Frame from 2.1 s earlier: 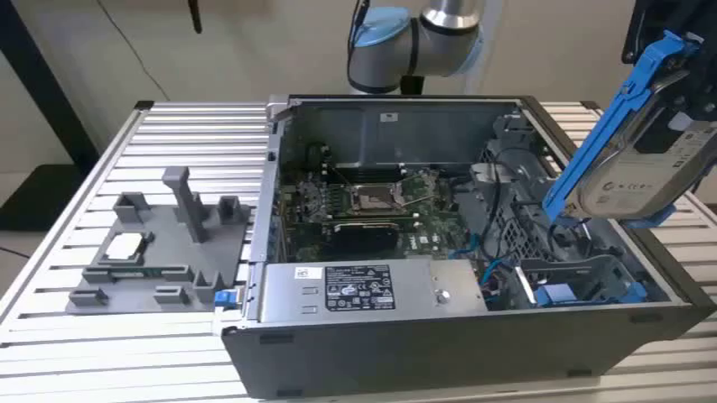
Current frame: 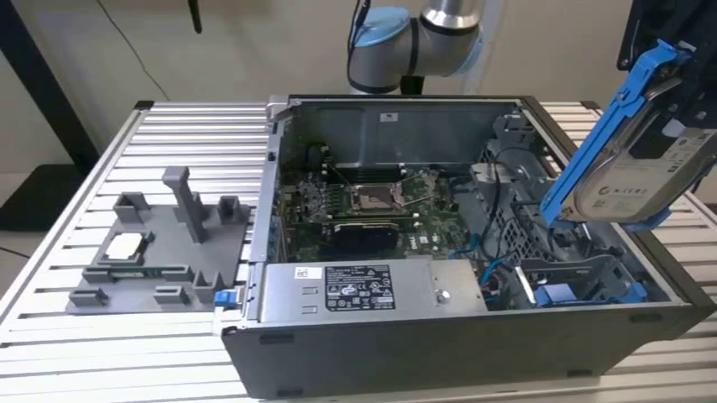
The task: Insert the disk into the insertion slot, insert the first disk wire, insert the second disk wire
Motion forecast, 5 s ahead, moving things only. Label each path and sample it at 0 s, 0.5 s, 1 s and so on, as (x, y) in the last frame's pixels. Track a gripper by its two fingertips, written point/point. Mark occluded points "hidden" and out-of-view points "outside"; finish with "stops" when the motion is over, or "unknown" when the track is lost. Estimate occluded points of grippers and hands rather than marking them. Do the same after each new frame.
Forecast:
hard disk in blue caddy: (660, 144) (660, 144) (658, 147) (655, 152) (650, 159) (645, 166) (642, 171) (641, 172) stops
gripper: (623, 135)/(641, 153) (623, 136)/(641, 153) (621, 137)/(640, 155) (617, 143)/(635, 160) (612, 151)/(629, 168) (608, 159)/(624, 177) (606, 164)/(622, 182) stops

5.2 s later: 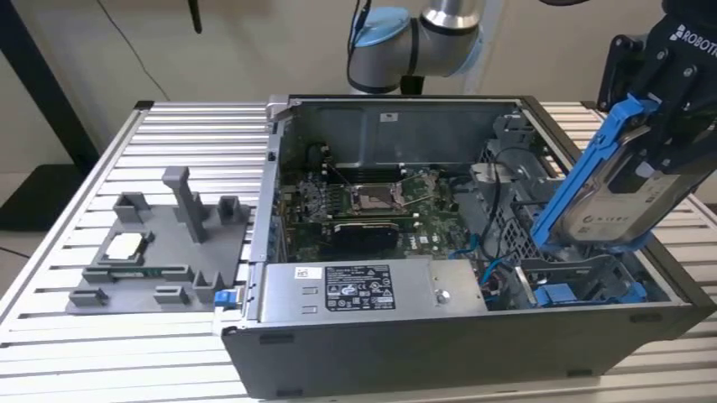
hard disk in blue caddy: (640, 178) (638, 181) (637, 184) (635, 187) (633, 190) (631, 194) (630, 197) (629, 198) stops
gripper: (605, 170)/(620, 187) (603, 173)/(618, 191) (602, 174)/(618, 191) (601, 178)/(616, 195) (600, 184)/(615, 202) (598, 188)/(613, 206) (598, 188)/(613, 206) stops

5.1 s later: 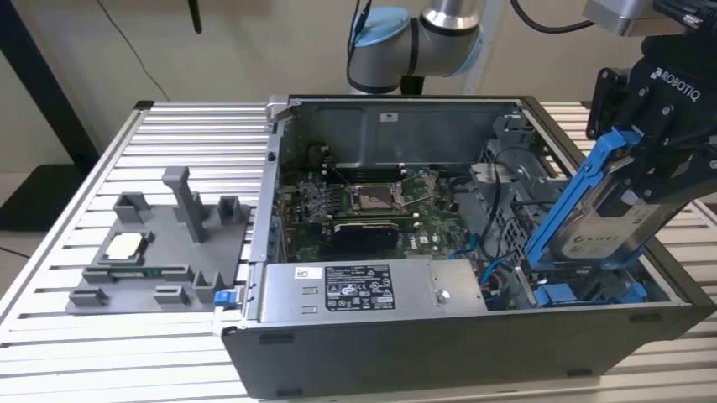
hard disk in blue caddy: (625, 201) (624, 204) (622, 206) (621, 208) (619, 211) (618, 214) (616, 217) (615, 220) (612, 225) (608, 231) (605, 236)
gripper: (594, 193)/(609, 211) (593, 195)/(607, 213) (592, 197)/(606, 215) (590, 199)/(604, 218) (589, 202)/(603, 220) (589, 205)/(602, 223) (589, 207)/(602, 226) (588, 210)/(602, 228) (585, 216)/(598, 234) (580, 223)/(593, 241) (576, 229)/(589, 247)

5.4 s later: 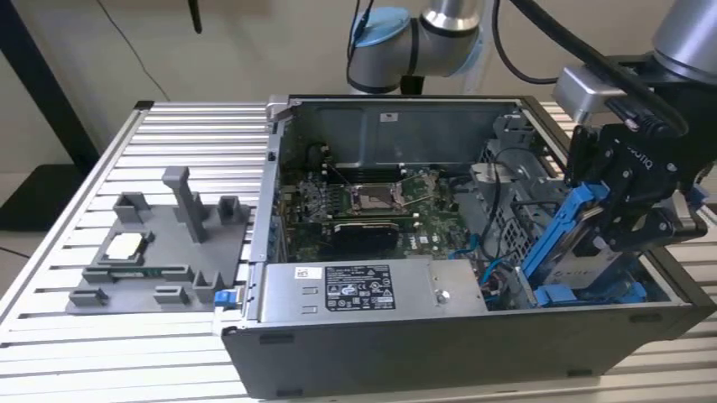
hard disk in blue caddy: (602, 241) (580, 272) (571, 284) stops
gripper: (573, 234)/(585, 252) (571, 235)/(584, 254) (571, 226)/(590, 255) (577, 214)/(598, 244) (572, 207)/(592, 236) (569, 200)/(588, 228) (564, 194)/(583, 221) (562, 191)/(579, 218) (562, 192)/(580, 219) (561, 193)/(578, 219) (561, 195)/(574, 216)

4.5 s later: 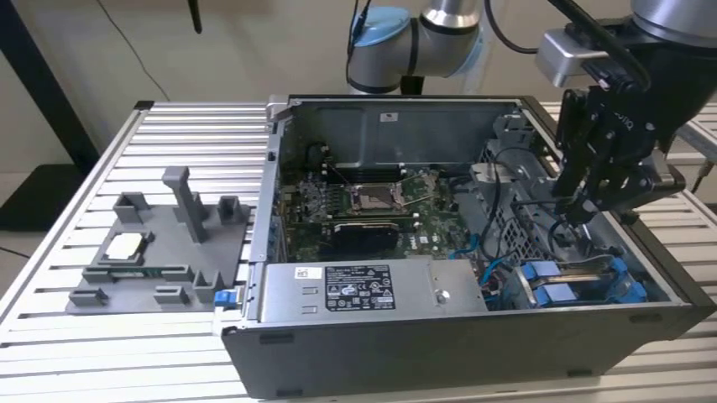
gripper: (561, 193)/(578, 219) (561, 195)/(574, 216) (562, 197)/(572, 213) (564, 202)/(569, 209) (565, 202)/(569, 209) (565, 202)/(569, 209) (565, 203)/(569, 210) (564, 205)/(569, 212) (565, 208)/(570, 215) (567, 211)/(572, 218) (571, 214)/(575, 221)

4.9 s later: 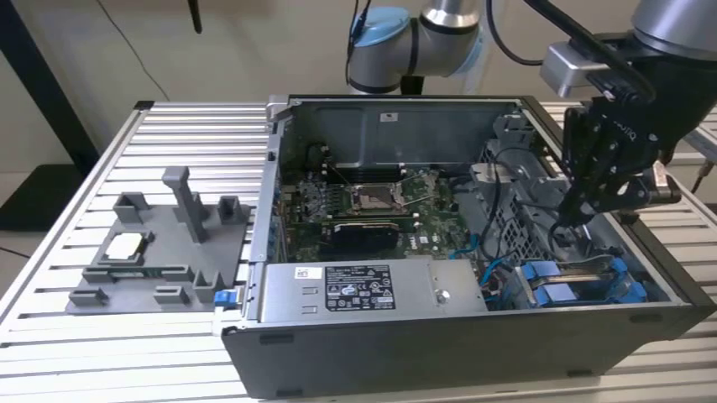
black disk cable: (541, 208) (544, 209) (548, 209) (549, 211) (551, 212) (551, 214) (553, 215) (553, 216) (557, 217) (560, 217) (564, 218)
gripper: (570, 214)/(574, 220) (574, 216)/(579, 223) (579, 219)/(584, 226) (581, 223)/(586, 230) (583, 227)/(587, 234) (583, 231)/(588, 238) (584, 235)/(589, 241) (585, 238)/(590, 244) (591, 243)/(596, 249) (594, 247)/(599, 253) (597, 250)/(602, 257)

